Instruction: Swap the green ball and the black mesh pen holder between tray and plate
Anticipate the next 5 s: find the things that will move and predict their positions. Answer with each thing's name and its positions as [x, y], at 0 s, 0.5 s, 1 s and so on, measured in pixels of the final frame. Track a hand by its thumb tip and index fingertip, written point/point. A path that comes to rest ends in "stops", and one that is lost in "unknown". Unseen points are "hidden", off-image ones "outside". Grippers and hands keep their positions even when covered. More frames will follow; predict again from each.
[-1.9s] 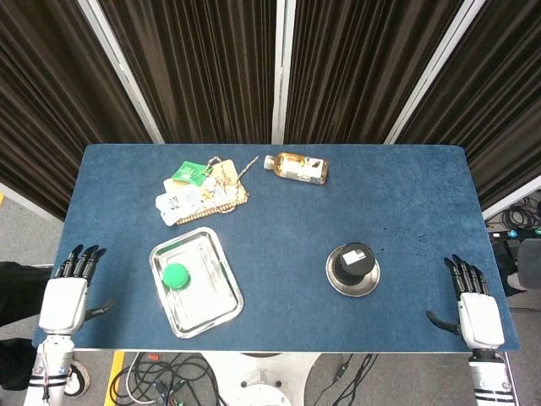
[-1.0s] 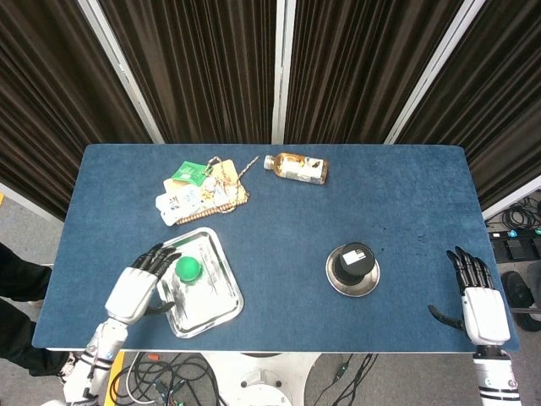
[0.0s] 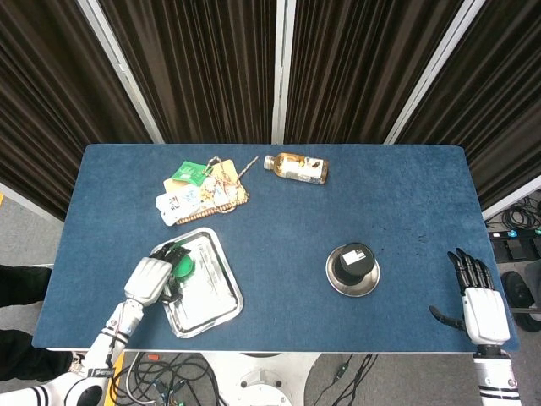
green ball: [181, 266] [183, 274] [193, 271] [251, 277] [274, 282] stops
black mesh pen holder: [354, 263] [354, 263] [354, 263] [354, 263] [354, 263] [354, 263] [354, 263] [354, 263] [354, 263] [354, 260] [340, 245]
left robot hand: [179, 297]/[190, 251] [184, 291]/[190, 259] [191, 289]/[199, 256] [246, 294]/[261, 264] [268, 299]/[286, 270] [269, 302]/[289, 271] [252, 300]/[273, 261] [174, 287]/[172, 240] [120, 289]/[106, 239] [106, 296]/[89, 249] [109, 297]/[92, 250]
right robot hand: [429, 307]/[448, 251] [430, 306]/[449, 252] [431, 305]/[450, 250] [442, 302]/[467, 247] [450, 302]/[478, 248] [452, 301]/[482, 248] [446, 300]/[472, 246] [413, 293]/[422, 237] [380, 286]/[375, 229] [359, 278]/[350, 229] [345, 263]/[336, 220]

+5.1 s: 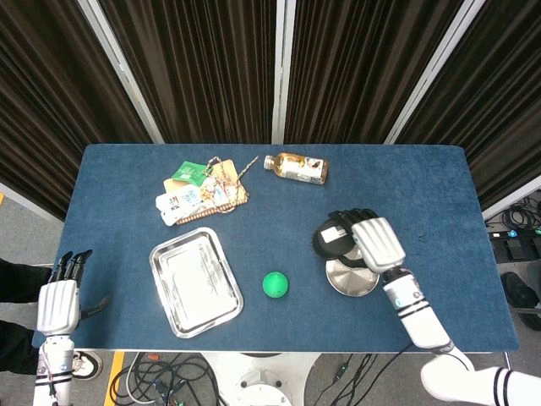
green ball: [275, 285] [275, 285] [275, 285] [275, 285] [275, 285] [275, 285] [275, 286] [285, 283] [335, 275] [356, 273] [349, 274]
black mesh pen holder: [334, 239] [273, 232] [267, 229] stops
left robot hand: [109, 297]/[92, 250] [111, 299]/[95, 250] [109, 299]/[93, 251] [111, 300]/[97, 251] [114, 302]/[101, 253] [114, 303]/[101, 255] [111, 304]/[98, 255] [112, 303]/[99, 254] [120, 298]/[110, 248] [132, 281]/[126, 230] [184, 253]/[187, 200]
right robot hand: [339, 257]/[329, 214] [280, 248]/[263, 209] [274, 247]/[251, 196] [288, 280]/[267, 234] [288, 297]/[262, 253] [283, 302]/[257, 262] [280, 302]/[260, 274] [290, 299]/[272, 270] [336, 292]/[325, 261] [357, 291]/[348, 246] [385, 281]/[390, 226]

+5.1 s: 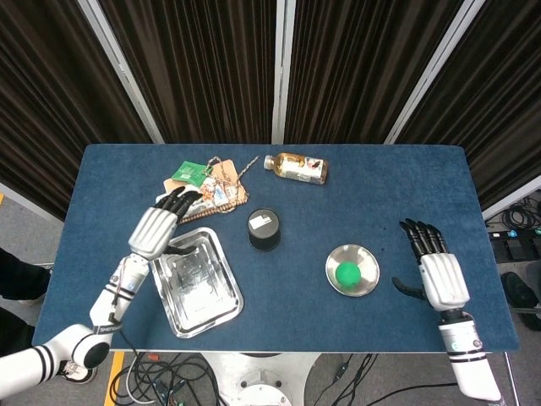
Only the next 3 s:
green ball: [347, 274] [344, 271] [351, 267] [352, 268] [346, 263] [341, 270] [342, 272]
black mesh pen holder: [264, 229] [264, 229] [264, 229] [262, 230] [221, 237] [187, 268] [190, 264]
left robot hand: [196, 248]/[202, 195] [232, 251]/[250, 198] [253, 252]/[280, 204] [259, 247]/[275, 211] [213, 255]/[233, 217] [178, 287]/[192, 244] [175, 288]/[185, 233]
right robot hand: [392, 278]/[400, 222] [416, 277]/[432, 220] [420, 275]/[440, 219] [424, 272]/[445, 217] [416, 271]/[434, 217] stops

